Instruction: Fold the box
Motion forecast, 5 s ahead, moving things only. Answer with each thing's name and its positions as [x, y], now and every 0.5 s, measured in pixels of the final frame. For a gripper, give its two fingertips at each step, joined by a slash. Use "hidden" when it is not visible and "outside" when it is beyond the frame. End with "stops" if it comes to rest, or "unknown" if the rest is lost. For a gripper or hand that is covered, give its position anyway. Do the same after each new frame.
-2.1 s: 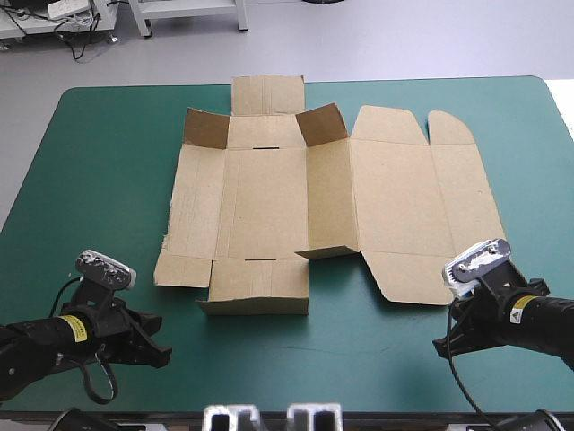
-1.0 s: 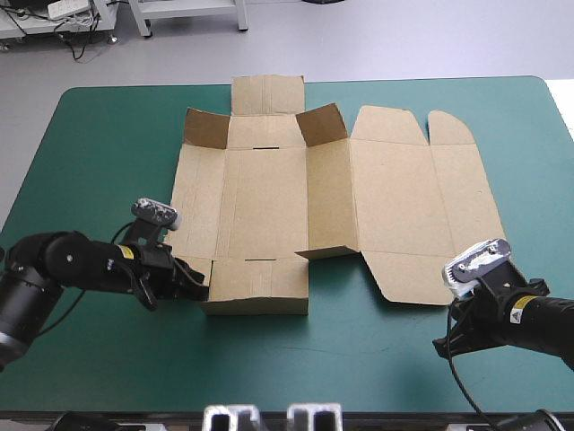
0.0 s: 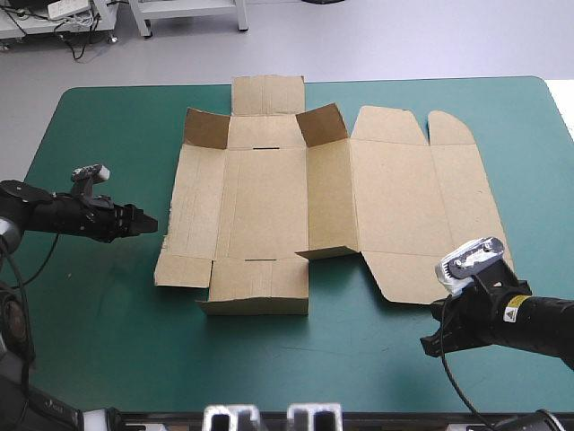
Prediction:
brown cardboard box: [328, 198] [331, 198] [331, 185] [321, 175] [313, 232] [306, 287] [305, 289] [298, 279] [292, 268] [285, 266] [282, 266]
left gripper: [158, 223]/[157, 230] [191, 228]/[187, 237] [210, 200]/[208, 205] [204, 156]/[202, 161] [222, 165]/[221, 164] [239, 173]/[239, 168] [241, 169]/[240, 163] [247, 150]/[245, 148] [247, 142]/[244, 145] [239, 148]/[236, 152] [238, 149]/[236, 152]
right gripper: [431, 311]/[433, 304] [431, 313]/[433, 307] [431, 315]/[433, 308] [429, 300]/[431, 293] [422, 248]/[423, 242] [416, 196]/[417, 189] [438, 127]/[440, 121] [422, 112]/[423, 107] [414, 106]/[415, 101] [400, 128]/[400, 122] [397, 166]/[397, 160]

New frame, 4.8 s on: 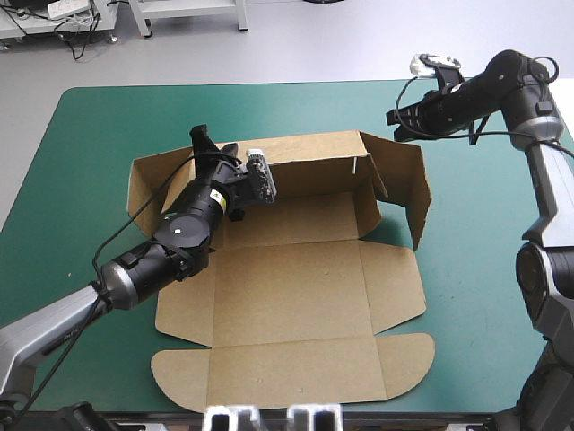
brown cardboard box: [283, 265] [281, 268] [281, 269] [281, 269] [281, 269] [281, 272] [281, 274] [281, 274] [283, 279] [288, 272] [295, 263]
left gripper: [237, 145]/[234, 148] [240, 154]/[238, 158] [240, 158]/[237, 161] [239, 158]/[237, 162] [239, 156]/[237, 160] [242, 156]/[240, 160] [244, 156]/[241, 160] [245, 156]/[242, 160] [255, 162]/[252, 165] [243, 157]/[240, 161] [234, 154]/[232, 158]
right gripper: [395, 138]/[395, 133] [400, 200]/[399, 195] [392, 213]/[391, 208] [406, 141]/[406, 135] [389, 164]/[389, 159] [388, 194]/[387, 188] [386, 226]/[385, 220] [373, 243]/[373, 239] [350, 239]/[350, 234] [342, 215]/[342, 210] [338, 194]/[338, 189]

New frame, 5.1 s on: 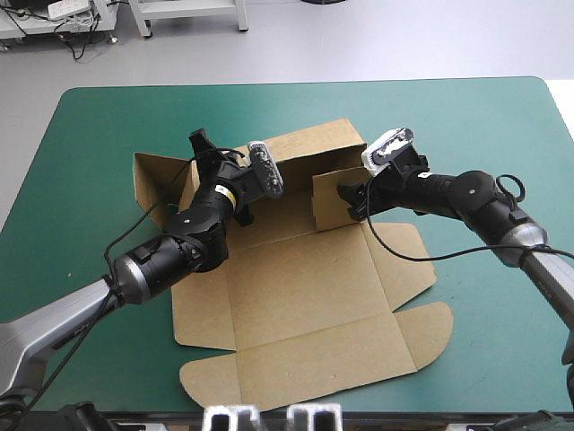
brown cardboard box: [297, 261] [302, 267] [301, 267] [301, 266] [309, 269] [319, 273] [329, 277] [327, 274] [323, 269] stops
left gripper: [234, 154]/[231, 158] [248, 156]/[246, 166] [255, 151]/[252, 172] [262, 146]/[259, 179] [222, 150]/[217, 174] [176, 156]/[167, 167] [129, 162]/[117, 161] [124, 163]/[112, 161] [126, 164]/[114, 162] [119, 173]/[109, 170] [118, 172]/[108, 169]
right gripper: [338, 191]/[338, 187] [344, 190]/[352, 187] [352, 182]/[364, 179] [360, 175]/[377, 172] [362, 173]/[380, 170] [363, 172]/[381, 169] [363, 171]/[383, 168] [361, 146]/[380, 155] [359, 118]/[376, 140] [347, 166]/[369, 160] [351, 175]/[381, 165]

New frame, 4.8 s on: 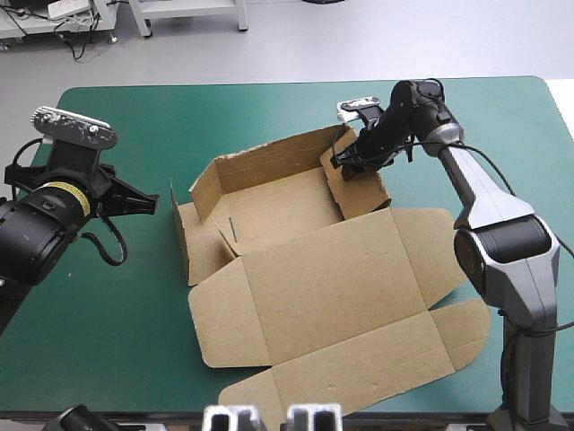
brown cardboard box: [323, 269] [330, 268] [354, 216] [365, 182] [355, 181] [353, 186] [357, 203] [340, 215] [329, 207] [323, 215] [306, 243]
left gripper: [114, 171]/[104, 169] [127, 172]/[118, 170] [104, 163]/[96, 161] [103, 157]/[98, 157] [141, 153]/[141, 158] [192, 130]/[192, 135] [218, 119]/[218, 125] [220, 128]/[220, 133] [227, 143]/[227, 149] [244, 146]/[244, 153] [226, 178]/[224, 184]
right gripper: [346, 177]/[381, 165] [364, 172]/[379, 165] [425, 117]/[441, 115] [464, 81]/[479, 82] [461, 78]/[477, 79] [451, 81]/[466, 82] [428, 94]/[442, 95] [402, 104]/[415, 104] [394, 103]/[406, 104] [380, 113]/[394, 115] [345, 132]/[358, 132]

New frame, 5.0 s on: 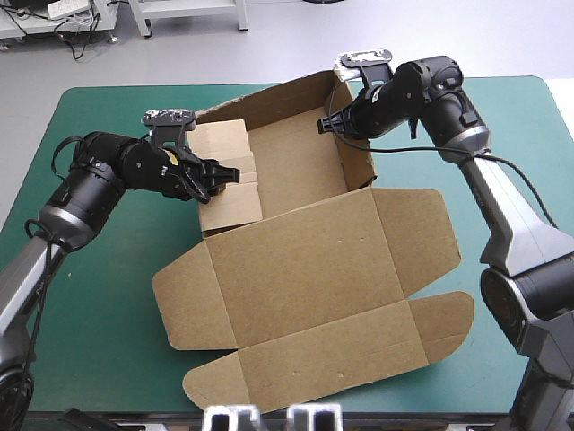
brown cardboard box: [306, 243] [301, 244] [297, 244] [300, 248] [292, 263] [284, 278] [282, 282] [285, 280] [285, 277] stops
left gripper: [226, 178]/[224, 184] [220, 180]/[211, 186] [214, 182]/[197, 188] [215, 185]/[196, 189] [214, 200]/[191, 201] [213, 216]/[187, 213] [215, 219]/[188, 216] [218, 215]/[193, 212] [223, 211]/[191, 207] [221, 203]/[180, 199] [194, 196]/[155, 193]
right gripper: [345, 132]/[358, 132] [346, 135]/[360, 134] [347, 137]/[362, 135] [350, 145]/[365, 141] [341, 164]/[354, 160] [331, 182]/[344, 178] [328, 190]/[341, 185] [329, 191]/[343, 186] [322, 193]/[347, 184] [315, 189]/[352, 174] [320, 182]/[354, 168]

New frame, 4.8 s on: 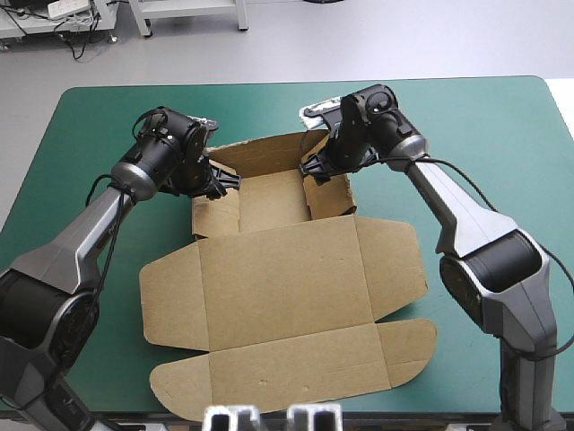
brown cardboard box: [283, 274] [283, 274] [283, 274] [283, 274] [322, 262] [432, 228] [464, 223] [475, 221] stops
left gripper: [215, 198]/[175, 193] [167, 195]/[131, 192] [118, 192]/[88, 191] [93, 199]/[72, 201] [130, 228]/[125, 235] [121, 238]/[115, 243] [119, 248]/[114, 253] [117, 251]/[113, 256] [117, 251]/[113, 256] [123, 253]/[119, 258] [130, 256]/[126, 261]
right gripper: [319, 182]/[354, 168] [321, 182]/[353, 169] [323, 182]/[352, 170] [327, 184]/[350, 174] [372, 182]/[383, 176] [486, 154]/[497, 150] [536, 140]/[554, 139] [515, 65]/[527, 60] [447, 77]/[451, 71] [448, 202]/[452, 196] [459, 270]/[464, 264]

